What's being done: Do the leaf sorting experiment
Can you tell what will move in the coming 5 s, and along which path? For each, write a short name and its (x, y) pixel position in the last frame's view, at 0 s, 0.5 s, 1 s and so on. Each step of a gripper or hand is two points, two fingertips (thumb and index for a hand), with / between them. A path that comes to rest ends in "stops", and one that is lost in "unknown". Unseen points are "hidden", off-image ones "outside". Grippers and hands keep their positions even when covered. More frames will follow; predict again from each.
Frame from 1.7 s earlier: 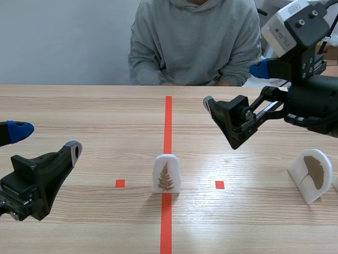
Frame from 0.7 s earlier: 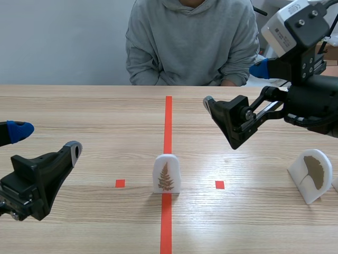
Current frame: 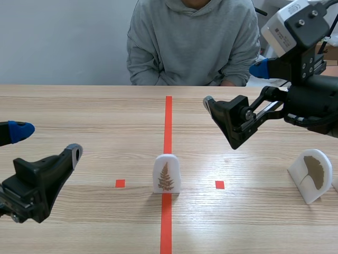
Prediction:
tall white block with fern leaf: (166, 174) (166, 174) (166, 174) (166, 174) (166, 174) (166, 174) (167, 174) (154, 153) (113, 112) (45, 113) (30, 134)
robot's left gripper: (37, 129)/(78, 145) (61, 135)/(87, 163) (100, 165)/(116, 196) (131, 169)/(145, 199) (154, 168)/(170, 196) (158, 176)/(166, 189) (163, 180)/(163, 180) (166, 169)/(166, 169) (114, 117)/(115, 117) (45, 123)/(46, 123) (29, 141)/(30, 141)

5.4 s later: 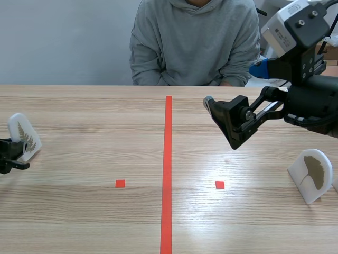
tall white block with fern leaf: (25, 137) (21, 140) (23, 142) (27, 142) (20, 143) stops
robot's left gripper: (24, 143)/(25, 143) (15, 141)/(24, 143) (8, 141)/(39, 147) (22, 134)/(51, 144) (28, 129)/(59, 144) (52, 145)/(84, 167) (61, 142)/(95, 165) stops
robot's right gripper: (208, 100)/(250, 71) (208, 100)/(250, 71) (210, 106)/(251, 77) (223, 102)/(263, 70) (246, 131)/(284, 98) (282, 164)/(318, 129) (282, 169)/(315, 134) stops

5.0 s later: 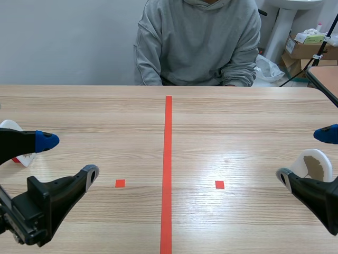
white leaf block with pink brick: hidden hidden (162, 142) (159, 160) (163, 169) (165, 172) stops
human hand: outside outside (181, 148)/(147, 155) (178, 170)/(145, 175) (180, 138)/(142, 151) (170, 92)/(153, 105) outside outside outside outside outside
robot's left gripper: (61, 142)/(95, 166) (61, 142)/(95, 166) (61, 142)/(95, 166) (61, 142)/(95, 166) (61, 142)/(95, 166) (61, 142)/(95, 166) (61, 142)/(95, 166) (61, 142)/(95, 166) (61, 142)/(95, 166) (59, 141)/(92, 165) (59, 142)/(84, 166)

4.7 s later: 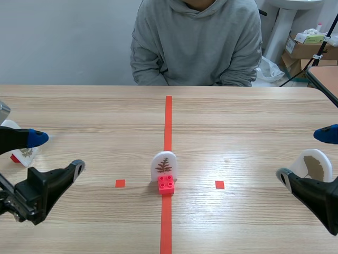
white leaf block with pink brick: (165, 172) (165, 172) (165, 172) (165, 172) (165, 172) (165, 172) (157, 168) (118, 151) (79, 134) (44, 136) (18, 161)
robot's left gripper: (50, 139)/(81, 160) (77, 145)/(98, 171) (110, 155)/(124, 181) (145, 157)/(160, 182) (161, 160)/(177, 183) (166, 164)/(169, 167) (167, 164)/(168, 165) (154, 145)/(155, 146) (105, 121)/(106, 121) (42, 128)/(42, 128) (15, 156)/(16, 156)

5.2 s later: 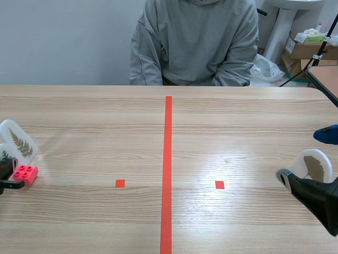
small white block with round leaf: hidden hidden hidden hidden hidden hidden hidden (192, 71) (186, 94) (176, 133) (167, 171)
human hand: outside outside outside outside outside outside outside (189, 69)/(187, 74) (186, 80)/(179, 84) (182, 100)/(165, 101) (178, 119)/(151, 119)
robot's left gripper: (13, 159)/(14, 159) (12, 163)/(13, 163) (10, 164)/(24, 165) outside/(36, 166) outside/(40, 147) (32, 115)/(74, 135) (52, 132)/(89, 161) (53, 129)/(90, 160) stops
robot's right gripper: (282, 172)/(315, 137) (282, 172)/(315, 137) (281, 163)/(315, 128) stops

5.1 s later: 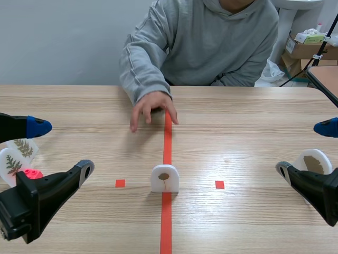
human hand: (177, 123)/(148, 122) (171, 71)/(171, 76) outside outside outside outside outside outside outside outside outside
robot's right gripper: (282, 165)/(315, 130) (282, 165)/(315, 130) (283, 163)/(317, 129) (285, 168)/(318, 134) (266, 161)/(293, 122) (231, 184)/(245, 141) (185, 181)/(197, 141) (154, 204)/(166, 162) (158, 197)/(166, 168) (163, 186)/(165, 179) (160, 183)/(161, 180)

